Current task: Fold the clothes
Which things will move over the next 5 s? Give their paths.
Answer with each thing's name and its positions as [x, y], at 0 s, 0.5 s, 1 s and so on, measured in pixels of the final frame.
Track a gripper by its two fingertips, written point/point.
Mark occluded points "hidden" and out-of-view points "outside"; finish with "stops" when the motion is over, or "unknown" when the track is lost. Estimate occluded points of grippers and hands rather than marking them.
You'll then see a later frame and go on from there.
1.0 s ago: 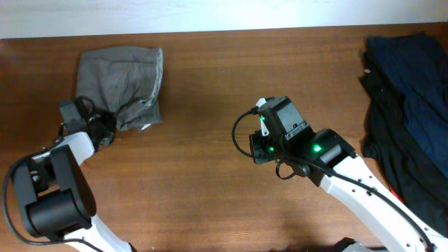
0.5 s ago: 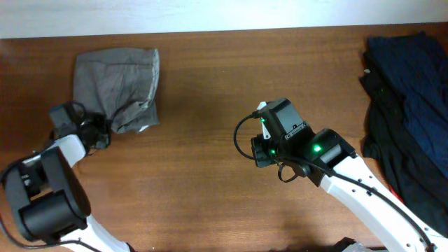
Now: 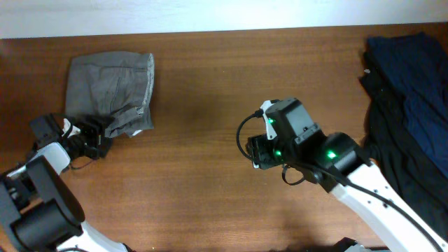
robot's left gripper: [113, 139]/[114, 119] [102, 134]/[130, 121] [96, 150]/[143, 158] [93, 150]/[141, 157] [92, 150]/[140, 157] [92, 149]/[140, 156] [92, 149]/[140, 156] [92, 117]/[143, 128] [155, 150]/[190, 169] [153, 159]/[188, 176] [155, 160]/[189, 176]
robot's right gripper: [248, 148]/[270, 142] [271, 127]/[310, 126] [332, 132]/[380, 132] [337, 137]/[386, 136] [342, 158]/[388, 156] [306, 162]/[341, 159] [303, 161]/[338, 157] stops

